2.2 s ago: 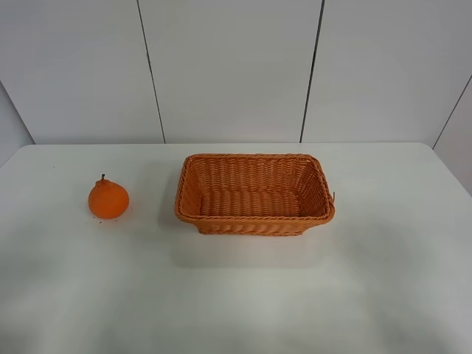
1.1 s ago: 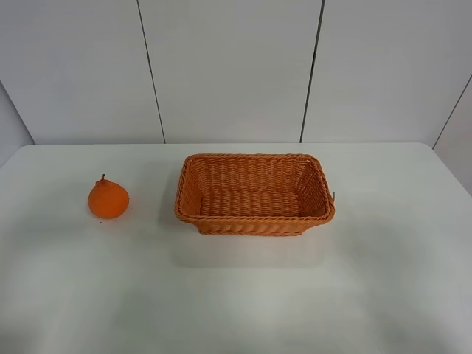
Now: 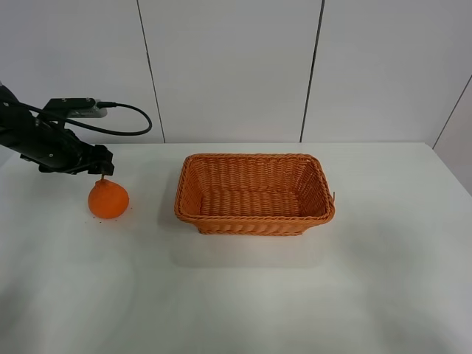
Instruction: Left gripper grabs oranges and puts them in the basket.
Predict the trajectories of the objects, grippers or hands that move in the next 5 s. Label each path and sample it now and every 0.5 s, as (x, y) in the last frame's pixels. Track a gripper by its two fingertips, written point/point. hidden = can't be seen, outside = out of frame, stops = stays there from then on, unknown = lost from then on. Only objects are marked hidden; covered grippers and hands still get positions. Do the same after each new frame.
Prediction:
orange with stem: (108, 199) (108, 199) (109, 202) (108, 204) (111, 166) (150, 140) (215, 152) (238, 173) (243, 189) (244, 197) (243, 198)
black left gripper: (111, 174)/(108, 157) (119, 194)/(118, 178) (116, 202)/(123, 187) (110, 202)/(123, 189) (113, 164)/(121, 146) (153, 137)/(159, 117) (218, 149)/(229, 134) (241, 170)/(255, 159) (245, 186)/(259, 177) (252, 198)/(262, 184) (259, 198)/(263, 180)

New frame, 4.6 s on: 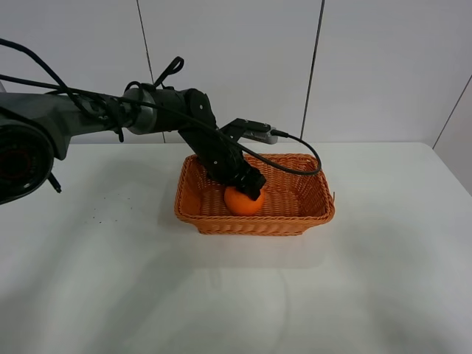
black left gripper: (255, 199)/(263, 184) (261, 197)/(264, 178) (256, 164)/(259, 142) (230, 126)/(233, 101) (150, 101)/(154, 75) (72, 96)/(71, 69) (44, 105)/(41, 77) (24, 111)/(20, 83) outside outside outside

